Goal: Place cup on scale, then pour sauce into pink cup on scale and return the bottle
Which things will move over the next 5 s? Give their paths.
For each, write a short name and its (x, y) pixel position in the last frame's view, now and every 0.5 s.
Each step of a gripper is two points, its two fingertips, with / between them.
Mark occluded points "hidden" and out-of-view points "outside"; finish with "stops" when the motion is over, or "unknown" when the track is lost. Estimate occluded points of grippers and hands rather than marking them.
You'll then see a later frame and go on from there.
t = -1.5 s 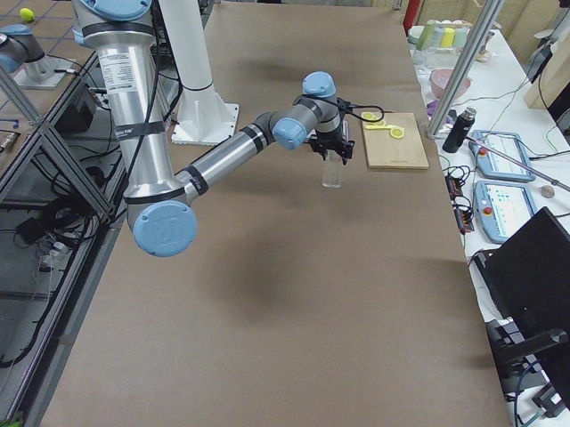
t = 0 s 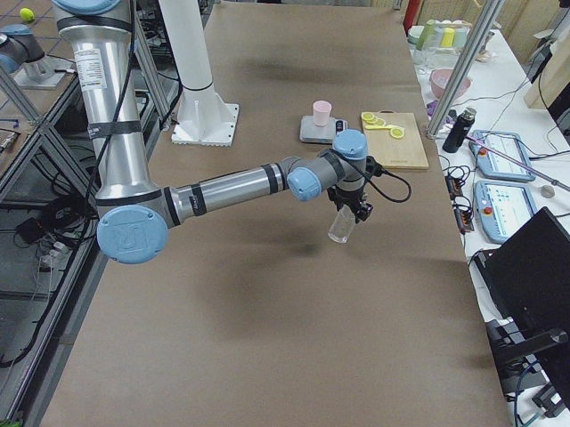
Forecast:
clear glass sauce bottle: (344, 222) (345, 223) (347, 225) (352, 226) (357, 226) (358, 224) (354, 219) (349, 213) (347, 213) (344, 215) (342, 216)
robot's right gripper: (341, 211)/(357, 222) (344, 217)/(359, 229) (348, 214)/(360, 228) (353, 222)/(366, 235) (357, 221)/(372, 232) (356, 212)/(371, 222) (351, 208)/(367, 217) (345, 203)/(361, 212) (340, 204)/(356, 212) (337, 207)/(353, 214) (334, 208)/(351, 216)

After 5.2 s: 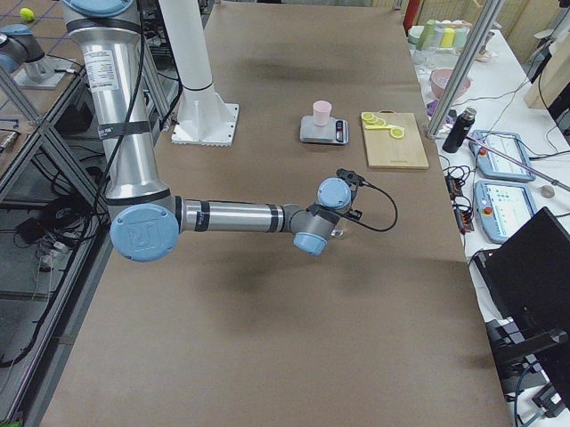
robot's right gripper: (333, 209)/(350, 216) (332, 209)/(348, 216) (331, 212)/(348, 219) (330, 214)/(347, 221) (329, 216)/(346, 223) (328, 217)/(345, 225) (325, 220)/(341, 227) (322, 222)/(338, 230) (319, 224)/(336, 232) stops

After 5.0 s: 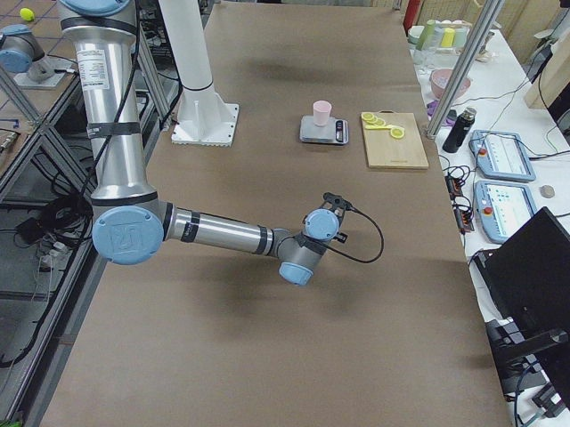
robot's right gripper: (318, 227)/(334, 236) (318, 228)/(334, 236) (318, 228)/(335, 236) (316, 226)/(339, 237) (316, 226)/(339, 239) (311, 230)/(334, 244) (314, 231)/(335, 249) (331, 238)/(350, 260) (362, 248)/(375, 278) (377, 258)/(382, 290) (376, 275)/(378, 306)

